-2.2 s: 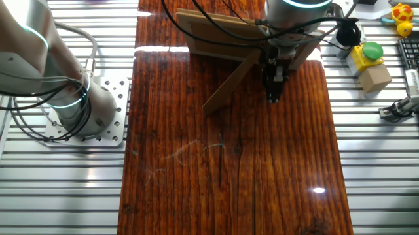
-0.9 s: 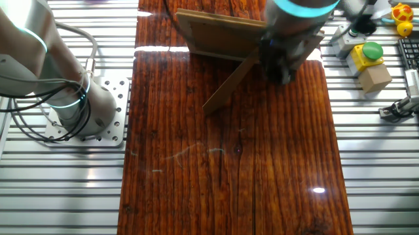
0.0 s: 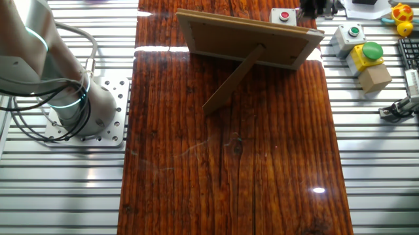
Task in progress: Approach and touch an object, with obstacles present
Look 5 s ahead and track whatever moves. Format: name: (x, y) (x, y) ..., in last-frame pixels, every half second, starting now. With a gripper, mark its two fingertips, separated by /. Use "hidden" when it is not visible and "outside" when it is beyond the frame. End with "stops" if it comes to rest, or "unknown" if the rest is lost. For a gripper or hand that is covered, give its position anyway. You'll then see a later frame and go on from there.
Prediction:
gripper: (301, 21)/(301, 21) (300, 13)/(300, 13) (300, 13)/(300, 13) (299, 14)/(299, 14) (299, 14)/(299, 14) (299, 14)/(299, 14) (300, 13)/(300, 13) (301, 13)/(301, 13) (302, 19)/(302, 19) (293, 30)/(293, 30) (291, 39)/(291, 39)

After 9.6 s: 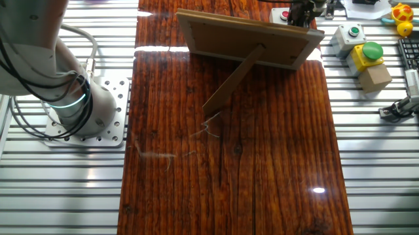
gripper: (288, 38)/(288, 38) (288, 39)/(288, 39) (290, 39)/(290, 39) (311, 42)/(311, 42) (320, 54)/(320, 54) (322, 57)/(322, 57) (322, 56)/(322, 56) (323, 56)/(323, 56) (326, 61)/(326, 61) (336, 76)/(336, 76) (329, 99)/(329, 99)

